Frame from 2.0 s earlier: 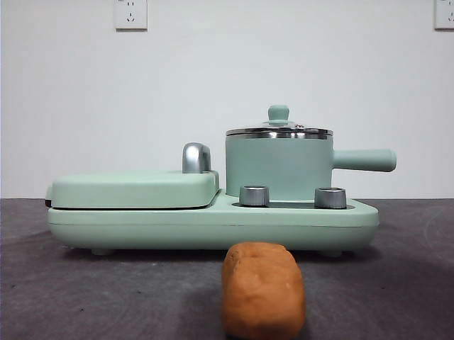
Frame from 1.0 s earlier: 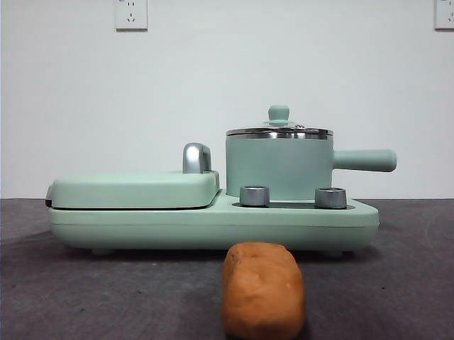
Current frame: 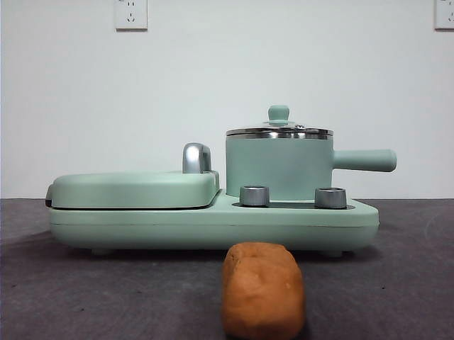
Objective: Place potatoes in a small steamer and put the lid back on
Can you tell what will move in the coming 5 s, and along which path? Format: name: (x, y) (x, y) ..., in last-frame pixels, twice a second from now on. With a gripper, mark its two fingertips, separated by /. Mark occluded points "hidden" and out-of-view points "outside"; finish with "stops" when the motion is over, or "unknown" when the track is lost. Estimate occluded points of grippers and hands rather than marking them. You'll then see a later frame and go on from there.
glass lid with green knob: (279, 125) (279, 125) (279, 125) (279, 125) (279, 125) (279, 125) (279, 125) (279, 125) (277, 120) (254, 74) (211, 42)
left gripper: outside outside (229, 39)/(267, 7) (254, 83)/(293, 65) (261, 109)/(301, 98) (263, 119)/(301, 111) (266, 121)/(295, 116) (269, 120)/(291, 118) (267, 111)/(288, 109) (243, 61)/(265, 59) (199, 27)/(222, 26)

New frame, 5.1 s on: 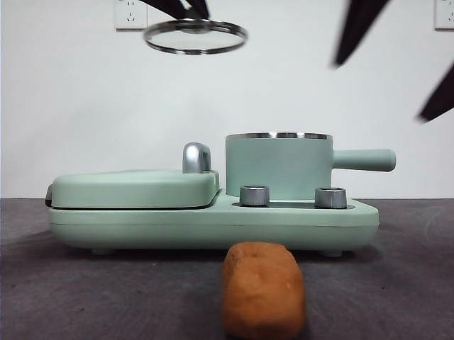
glass lid with green knob: (196, 35) (148, 41) (135, 43) (135, 43) (135, 43) (135, 43) (145, 42) (162, 39) (223, 46) (244, 69) (256, 83)
orange-brown potato: (263, 290) (266, 290) (273, 253) (266, 104) hidden hidden hidden hidden hidden hidden hidden
left gripper: (184, 19)/(208, 18) (137, 25)/(161, 27) (126, 28)/(149, 29) (126, 28)/(149, 29) (126, 28)/(149, 29) (126, 27)/(149, 29) (135, 25)/(159, 26) (149, 21)/(174, 22) (208, 28)/(235, 26) (231, 56)/(256, 53) (244, 72)/(268, 69)
right gripper: (336, 66)/(421, 119) (239, 225)/(343, 242) (231, 257)/(306, 247) (242, 108)/(289, 103) (265, 130)/(294, 126) (259, 125)/(290, 128) (300, 83)/(345, 91) (373, 43)/(434, 54) outside outside outside

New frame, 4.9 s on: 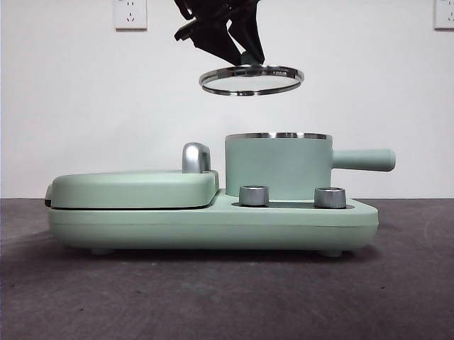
glass lid with green knob: (251, 77) (273, 104) (284, 121) (282, 124) (282, 125) (281, 125) (279, 124) (274, 119) (275, 120) (279, 124) (280, 125)
left gripper: (239, 66)/(263, 63) (262, 94)/(284, 90) (272, 113)/(295, 110) (271, 118)/(292, 115) (270, 120)/(292, 116) (269, 120)/(290, 117) (268, 119)/(289, 117) (263, 111)/(284, 109) (264, 110)/(286, 109) (269, 119)/(291, 118) (262, 107)/(293, 102)

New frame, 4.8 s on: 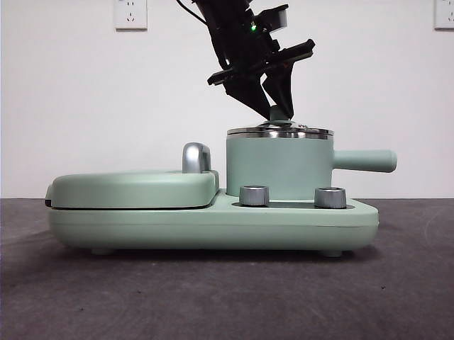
left gripper: (270, 120)/(292, 118) (249, 86)/(294, 74) outside outside outside outside outside outside outside outside outside

